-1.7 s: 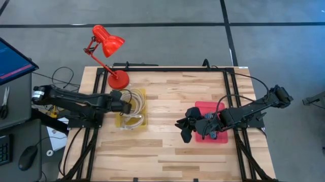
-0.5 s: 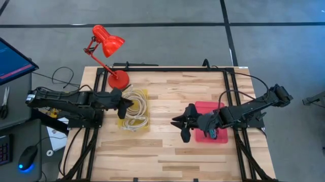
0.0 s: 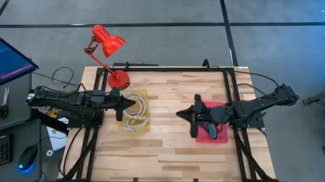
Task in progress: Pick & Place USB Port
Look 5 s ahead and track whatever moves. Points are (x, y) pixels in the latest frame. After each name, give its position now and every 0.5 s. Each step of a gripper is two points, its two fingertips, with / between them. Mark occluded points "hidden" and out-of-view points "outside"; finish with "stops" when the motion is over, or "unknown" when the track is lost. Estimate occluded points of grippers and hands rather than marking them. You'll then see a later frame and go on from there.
robot's left gripper: (136, 103)/(136, 103) (136, 95)/(136, 95) (134, 92)/(134, 92) (125, 94)/(125, 94) (121, 95)/(121, 95) (121, 97)/(121, 97) (121, 97)/(121, 97) (121, 97)/(121, 97) (113, 91)/(113, 91) (112, 86)/(112, 87) (108, 82)/(108, 82)
robot's right gripper: (174, 113)/(174, 111) (197, 102)/(197, 102) (210, 94)/(210, 94) (213, 95)/(213, 95) (218, 101)/(218, 101) (223, 102)/(223, 102) (213, 110)/(213, 110) (205, 100)/(205, 100) (219, 93)/(219, 93) (223, 91)/(223, 91) (226, 89)/(226, 89)

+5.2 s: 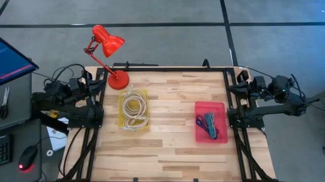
robot's left gripper: (108, 81)/(108, 81) (113, 85)/(113, 85) (103, 86)/(103, 86) (103, 87)/(103, 87) (107, 89)/(107, 89) (118, 96)/(118, 96) (125, 101)/(125, 101) stops
robot's right gripper: (226, 88)/(226, 88) (225, 88)/(225, 88) (222, 93)/(222, 93) (226, 94)/(226, 94) (224, 94)/(224, 94) (220, 96)/(220, 96) (211, 100)/(211, 100) (206, 104)/(206, 104) stops

